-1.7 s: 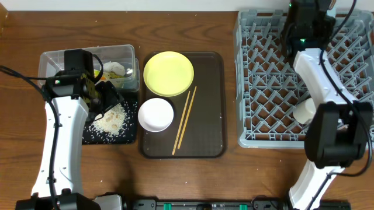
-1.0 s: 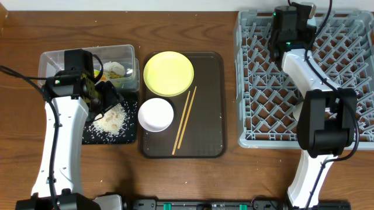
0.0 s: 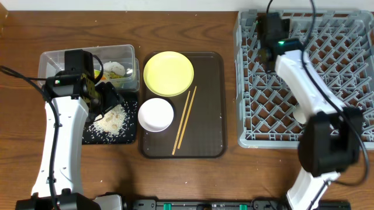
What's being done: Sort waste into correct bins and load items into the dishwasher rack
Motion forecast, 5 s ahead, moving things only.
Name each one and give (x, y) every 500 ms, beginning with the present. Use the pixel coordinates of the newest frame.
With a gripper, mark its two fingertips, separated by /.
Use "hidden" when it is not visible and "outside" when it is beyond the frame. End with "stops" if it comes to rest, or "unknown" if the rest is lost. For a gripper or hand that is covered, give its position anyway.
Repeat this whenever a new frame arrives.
pale pink bowl: (155, 115) (155, 115) (155, 115) (157, 115) (169, 98) (231, 56) (298, 47) (322, 50) (317, 54) (314, 54) (311, 54)
robot's left gripper: (94, 116)/(115, 101) (91, 117)/(114, 101) (87, 119)/(110, 103) stops
robot's right gripper: (278, 51)/(295, 49) (213, 62)/(228, 59) (176, 97)/(189, 93) (170, 115)/(176, 113) (183, 97)/(183, 97) (257, 47)/(257, 47) (329, 32)/(329, 32) (328, 44)/(328, 44) (324, 47)/(324, 47) (320, 42)/(320, 42) (322, 42)/(322, 42)

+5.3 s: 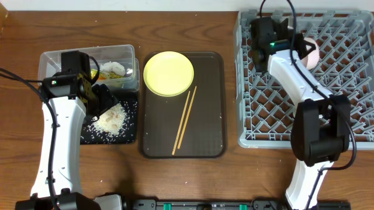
pale pink bowl: (310, 54) (299, 65) hidden hidden (291, 76) (291, 76) (291, 76) (291, 76) (291, 76) hidden hidden
wooden chopstick: (187, 118) (187, 118) (187, 118) (187, 118) (187, 118) (187, 118) (188, 118) (193, 119) (206, 114) (230, 104) (251, 96)
robot's right gripper: (314, 47)/(314, 47) (299, 63)/(303, 61) (275, 72)/(294, 68) (237, 62)/(258, 60) (187, 100)/(204, 98) (183, 124)/(198, 121) (186, 124)/(201, 122) (196, 126)/(196, 126) (207, 123)/(207, 123) (234, 95)/(234, 95) (249, 102)/(253, 102)

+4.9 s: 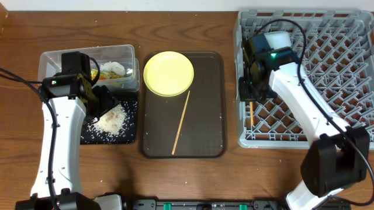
wooden chopstick: (251, 96) hidden hidden hidden hidden hidden hidden (247, 105) stops
wooden chopstick: (181, 122) (181, 122) (181, 122) (186, 123) (193, 124) (213, 107) (246, 92) (249, 98) stops
robot's right gripper: (251, 99)/(251, 99) (242, 84)/(254, 83) (181, 98)/(198, 94) (175, 127)/(189, 124) (194, 126)/(194, 126) (214, 110)/(214, 110) (251, 87)/(251, 87) (246, 96)/(253, 96) (224, 64)/(238, 62) (187, 65)/(201, 63) (192, 74)/(192, 74)

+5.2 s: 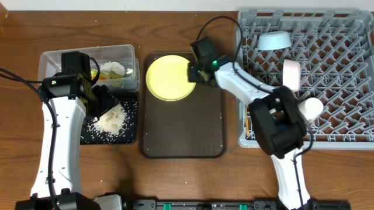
yellow plate: (171, 78) (212, 56) (276, 34) (270, 37) (265, 40) (261, 42) (257, 44) stops
robot's left gripper: (86, 121)/(109, 105) (86, 121)/(109, 105) (86, 121)/(109, 104) (86, 120)/(109, 104) (86, 120)/(109, 104) (86, 120)/(109, 104) (86, 120)/(110, 103) (107, 122)/(137, 113) (107, 136)/(138, 129) (102, 135)/(135, 130) (102, 135)/(135, 130)
robot's right gripper: (195, 74)/(195, 74) (231, 45)/(231, 45) (291, 22)/(291, 22) (294, 24)/(294, 24) (276, 31)/(276, 31) (245, 39)/(260, 34) (259, 46)/(281, 46) (271, 82)/(302, 86) (265, 103)/(295, 105) (273, 130)/(306, 130) (273, 145)/(305, 145)

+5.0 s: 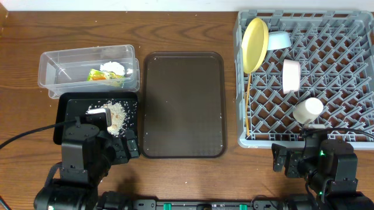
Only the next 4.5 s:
robot's left gripper: (102, 135)/(135, 130) (102, 135)/(135, 130) (102, 135)/(135, 131) (102, 135)/(135, 131) (102, 135)/(135, 131) (102, 135)/(135, 131) (95, 135)/(128, 130) (100, 119)/(131, 116) (103, 120)/(133, 119) (103, 120)/(134, 119)
robot's right gripper: (273, 145)/(305, 145) (277, 135)/(311, 134) (273, 118)/(307, 114) (269, 121)/(301, 117) stops

